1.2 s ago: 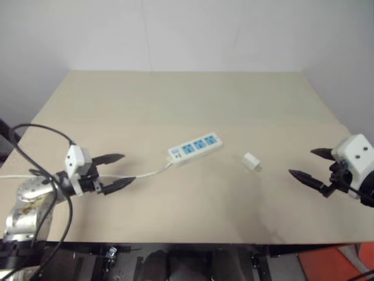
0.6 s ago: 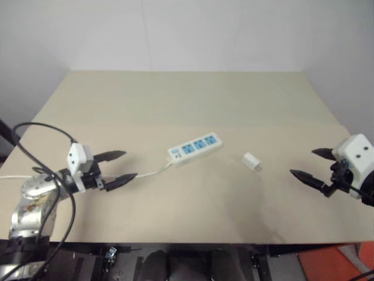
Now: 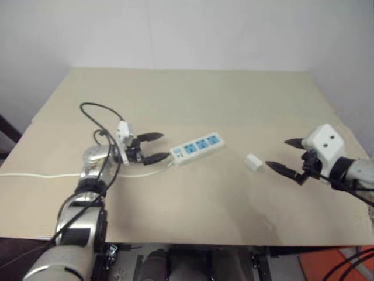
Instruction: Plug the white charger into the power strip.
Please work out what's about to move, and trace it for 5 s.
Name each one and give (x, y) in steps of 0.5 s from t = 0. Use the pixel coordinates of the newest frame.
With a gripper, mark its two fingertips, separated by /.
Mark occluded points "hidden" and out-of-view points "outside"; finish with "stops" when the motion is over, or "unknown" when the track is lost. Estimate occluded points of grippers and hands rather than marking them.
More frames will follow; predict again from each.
white power strip with blue sockets: (196, 149) (196, 149) (197, 149) (199, 154) (201, 165) (200, 172) (200, 173) (200, 173) (200, 175) (200, 177) (201, 183)
white charger: (252, 162) (252, 162) (252, 162) (252, 162) (252, 162) (252, 162) (252, 162) (253, 161) (237, 156) (211, 148) (194, 159)
left gripper: (164, 135)/(170, 154) (173, 140)/(182, 159) (178, 145)/(187, 161) (178, 149)/(187, 165) (179, 157)/(185, 176) (179, 161)/(182, 182) (179, 163)/(182, 183) (179, 163)/(182, 183) (180, 164)/(182, 184) (180, 165)/(182, 186) (181, 170)/(182, 191)
right gripper: (284, 142)/(265, 162) (281, 139)/(260, 159) (279, 137)/(258, 157) (268, 135)/(249, 155) (251, 135)/(238, 155) (250, 138)/(238, 159) (250, 141)/(239, 161) (251, 147)/(242, 161) (236, 146)/(229, 156) (211, 137)/(204, 147) (193, 149)/(187, 158)

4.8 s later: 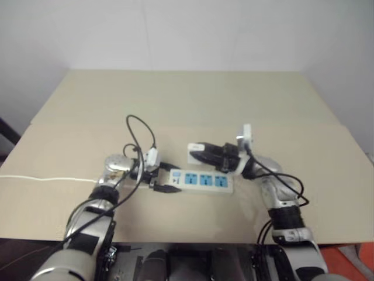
white power strip with blue sockets: (201, 181) (202, 185) (202, 185) (203, 186) stops
white charger: (196, 154) (191, 166) (192, 169) (193, 170) (194, 172) (199, 174) (196, 175) stops
left gripper: (181, 169)/(182, 190) (182, 172)/(182, 193) (182, 172)/(182, 193) (183, 172)/(183, 194) (183, 172)/(184, 194) (185, 173)/(186, 195) (183, 173)/(185, 195) (183, 174)/(184, 196) (183, 174)/(185, 196) (181, 170)/(180, 194) (136, 162)/(138, 186)
right gripper: (195, 143)/(189, 153) (190, 156)/(185, 166) (192, 159)/(187, 169) (193, 161)/(188, 171) (193, 163)/(188, 173) (199, 166)/(193, 176) (196, 166)/(191, 177) (193, 167)/(189, 177) (201, 164)/(196, 185) (212, 166)/(206, 190) (265, 164)/(258, 190)

